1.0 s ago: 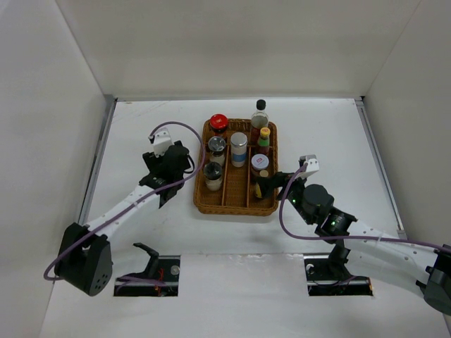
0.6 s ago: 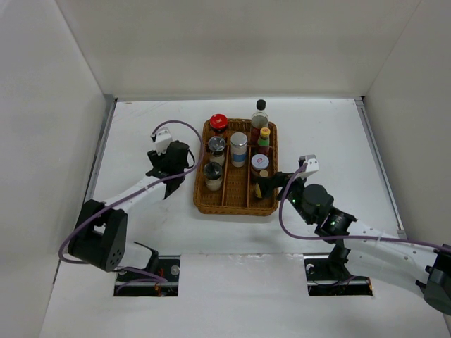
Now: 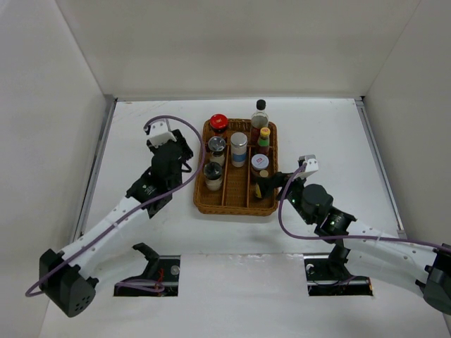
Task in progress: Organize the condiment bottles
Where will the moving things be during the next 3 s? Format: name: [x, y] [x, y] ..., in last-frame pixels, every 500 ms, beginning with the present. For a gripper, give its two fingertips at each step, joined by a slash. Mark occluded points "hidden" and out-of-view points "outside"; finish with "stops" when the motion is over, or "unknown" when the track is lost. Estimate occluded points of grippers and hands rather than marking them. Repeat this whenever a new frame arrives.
robot's left gripper: [171, 142]/[183, 139] [226, 151]/[238, 153] [234, 169]/[245, 171] [231, 173]/[245, 175] [225, 169]/[251, 172] [203, 144]/[232, 143] [155, 165]/[180, 153]
robot's right gripper: [257, 177]/[276, 174] [260, 176]/[279, 173] [262, 176]/[281, 173] [262, 175]/[282, 173] [262, 175]/[282, 173] [267, 173]/[287, 171] [273, 171]/[294, 173]

